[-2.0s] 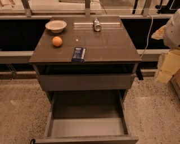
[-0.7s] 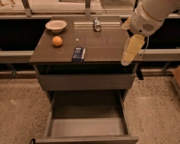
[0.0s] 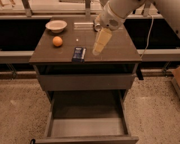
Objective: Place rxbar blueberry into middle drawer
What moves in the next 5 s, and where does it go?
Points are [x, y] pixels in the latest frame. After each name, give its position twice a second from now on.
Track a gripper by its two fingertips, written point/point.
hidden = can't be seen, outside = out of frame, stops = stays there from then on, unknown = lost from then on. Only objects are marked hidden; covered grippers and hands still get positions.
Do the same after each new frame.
dark blue rxbar blueberry bar: [79, 55] [79, 55] [79, 55] [79, 55] [79, 55] [78, 55] [77, 55] [78, 55] [79, 55] [81, 55] [87, 49]
robot gripper with yellow fingers: [95, 54]/[94, 22] [88, 60]/[89, 31] [83, 64]/[85, 39] [80, 64]/[82, 43] [76, 62]/[77, 49] [75, 62]/[75, 50] [75, 62]/[75, 50] [76, 62]/[76, 50] [77, 61]/[77, 50] [79, 61]/[79, 50] [84, 57]/[84, 42]

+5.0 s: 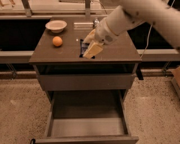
dark blue rxbar blueberry bar: [87, 49] [99, 46] [97, 52] [94, 73] [96, 82] [95, 84] [90, 87] [89, 101] [89, 110] [90, 112] [91, 112]
robot gripper with yellow fingers: [84, 57]/[84, 42] [95, 54]/[96, 37] [94, 60]/[95, 43] [90, 82]/[92, 66] [92, 89]/[96, 75] [91, 91]/[94, 77] [87, 95]/[88, 81] [89, 109]/[86, 95] [89, 118]/[85, 104] [89, 119]/[88, 106] [88, 119]/[89, 106]

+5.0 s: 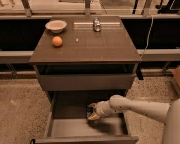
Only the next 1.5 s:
robot gripper with yellow fingers: [88, 119]/[89, 106] [88, 120]/[89, 106] [89, 122]/[90, 105] [89, 123]/[90, 105]

